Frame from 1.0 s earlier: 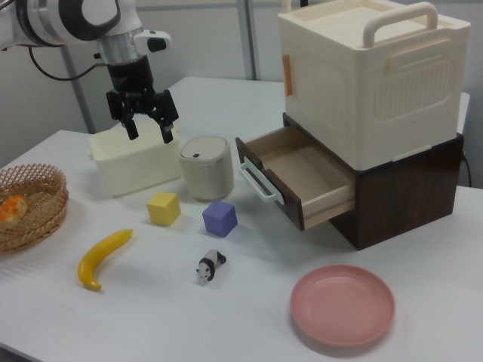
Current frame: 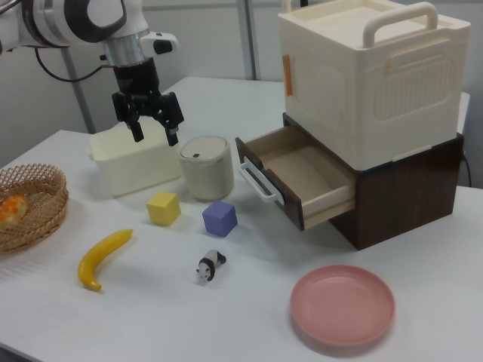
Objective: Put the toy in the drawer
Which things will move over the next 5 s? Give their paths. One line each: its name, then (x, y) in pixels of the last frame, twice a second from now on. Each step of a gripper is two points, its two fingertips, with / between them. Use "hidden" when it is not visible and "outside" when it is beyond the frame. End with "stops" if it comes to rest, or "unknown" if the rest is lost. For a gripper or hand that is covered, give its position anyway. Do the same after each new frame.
toy panda: (211, 265) (211, 265) (211, 265) (211, 265) (211, 265) (211, 265) (211, 266) (211, 266) (212, 266) (214, 244) (217, 207)
gripper: (174, 144)/(143, 141) (174, 144)/(143, 141) (174, 145)/(143, 141) (179, 151)/(148, 147) (182, 169)/(151, 164) (190, 210)/(160, 204) (216, 247)/(184, 242) (229, 258)/(197, 253) (229, 265)/(202, 260) (225, 262)/(211, 260) (231, 209)/(216, 208)

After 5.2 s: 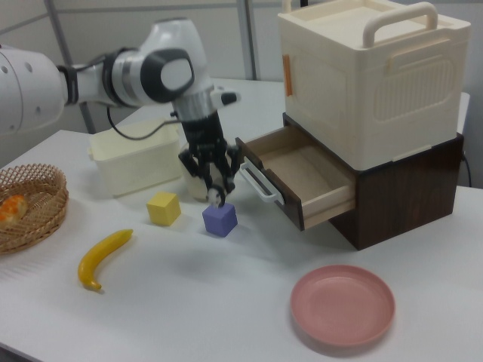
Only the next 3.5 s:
toy panda: (219, 192) (236, 176) (253, 160) (269, 146) (276, 157) (282, 169) (284, 172) (284, 172)
gripper: (230, 193)/(214, 194) (241, 159)/(224, 163) (257, 146)/(241, 152) (278, 141)/(264, 150) (292, 138)/(264, 157) (283, 126)/(251, 140) (236, 136)/(205, 139) (178, 149)/(146, 148)

